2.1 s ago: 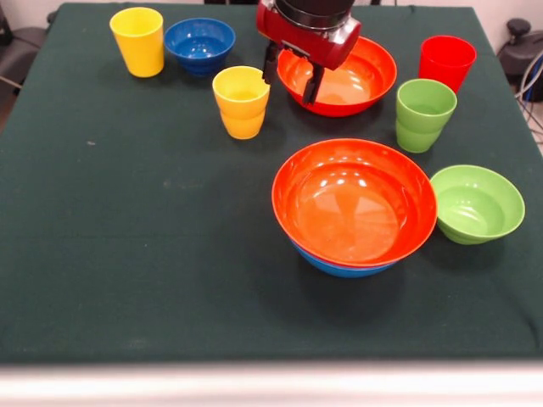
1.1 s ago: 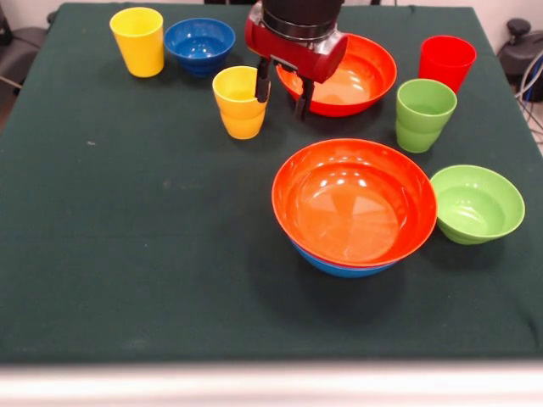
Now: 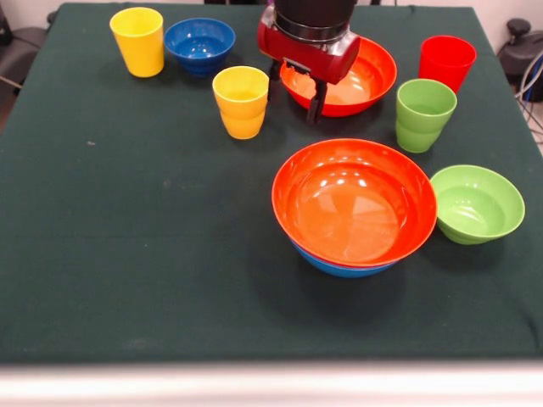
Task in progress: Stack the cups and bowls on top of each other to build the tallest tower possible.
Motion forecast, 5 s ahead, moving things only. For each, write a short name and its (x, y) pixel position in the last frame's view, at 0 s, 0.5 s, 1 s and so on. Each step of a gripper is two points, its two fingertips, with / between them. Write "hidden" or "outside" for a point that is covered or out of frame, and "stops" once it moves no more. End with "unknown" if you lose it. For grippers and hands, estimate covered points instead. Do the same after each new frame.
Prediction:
gripper: (310, 124)/(281, 110) (313, 113)/(284, 100) (313, 102)/(285, 89) (302, 101)/(274, 88) (288, 100)/(261, 86) (280, 103)/(253, 90) (273, 128)/(245, 115) (271, 134)/(271, 134) (272, 134)/(272, 134) (272, 134)/(272, 134) (289, 138)/(261, 127)

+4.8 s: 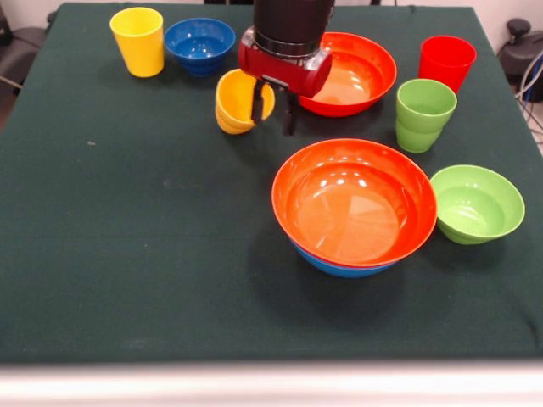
yellow ridged cup: (244, 101) (242, 98) (237, 97) (225, 93) (229, 91) (231, 92) (232, 92) (226, 90) (224, 89) (216, 81) (221, 75)
gripper: (281, 136)/(267, 130) (289, 137)/(261, 126) (285, 136)/(257, 124) (285, 134)/(257, 122) (288, 119)/(260, 107) (285, 101)/(258, 89) (278, 91)/(252, 78) (255, 91)/(230, 79) (252, 101)/(228, 89) (240, 94)/(239, 94) (243, 89)/(243, 89)

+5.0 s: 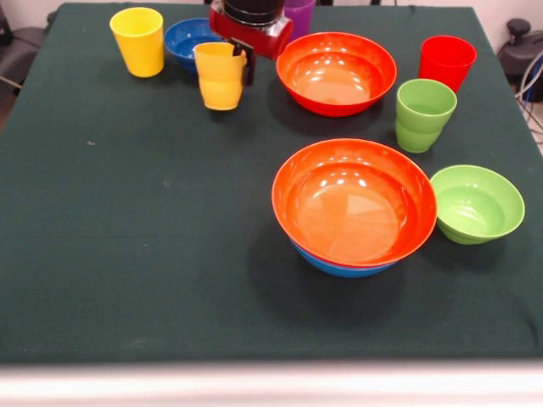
yellow ridged cup: (221, 75) (229, 68) (243, 68) (277, 68) (311, 48) (315, 75) (317, 137) (318, 153) (322, 159) (329, 162) (336, 166)
gripper: (243, 88)/(243, 88) (251, 75)/(251, 75) (265, 83)/(265, 83) (304, 85)/(304, 85) (343, 58)/(343, 58) (348, 93)/(348, 93) (348, 152)/(348, 152) (347, 171)/(347, 171) (349, 175)/(349, 175) (358, 177)/(358, 177) (364, 182)/(364, 182)

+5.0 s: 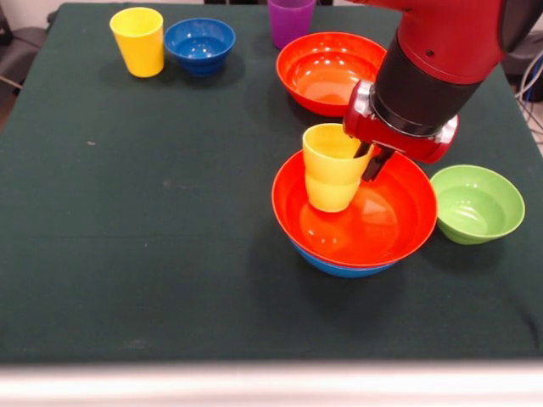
yellow ridged cup: (336, 166) (339, 176) (342, 182) (344, 187) stops
gripper: (364, 182)/(364, 182) (367, 194)/(367, 194) (371, 200)/(371, 200) (375, 206)/(375, 206) (397, 213)/(361, 201) (401, 214)/(365, 202) (405, 216)/(369, 204) (412, 206)/(373, 193) (421, 182)/(379, 168) (441, 133)/(399, 119) (471, 86)/(431, 72)

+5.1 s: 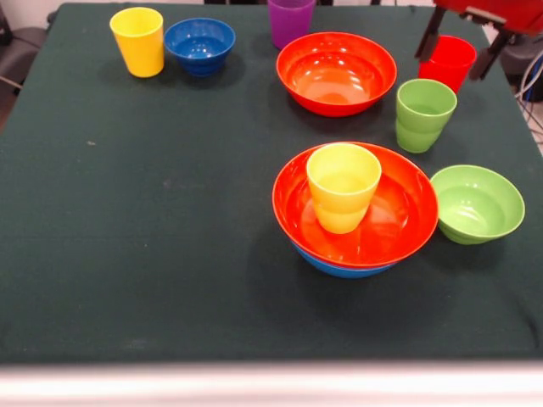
gripper: (474, 78)/(434, 65) (475, 53)/(440, 39) (470, 67)/(438, 53) (472, 75)/(442, 61) (470, 77)/(441, 62) (463, 82)/(435, 68) (469, 84)/(441, 69) (475, 83)/(448, 69) (493, 80)/(466, 67) (493, 83)/(466, 69) (479, 93)/(453, 79)

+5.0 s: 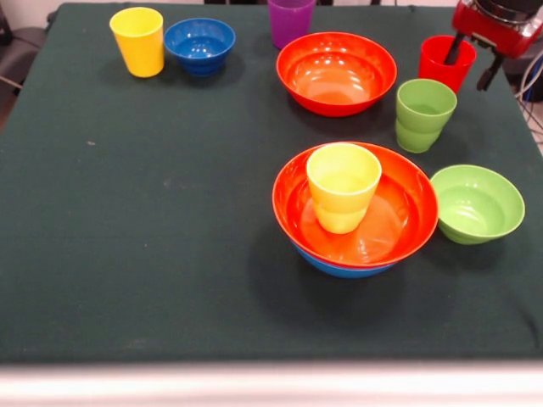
red cup: (445, 67) (445, 67) (444, 64) (442, 57) (449, 32) (443, 2) (410, 0) (376, 2) (376, 11) (399, 41) (401, 80)
gripper: (478, 93)/(452, 79) (470, 102)/(446, 88) (456, 97)/(456, 97) (453, 93)/(453, 93) (465, 59)/(465, 59) (461, 11)/(461, 11) (432, 1)/(432, 1) (398, 21)/(398, 21) (404, 41)/(404, 41) (430, 85)/(430, 85) (435, 137)/(435, 137)

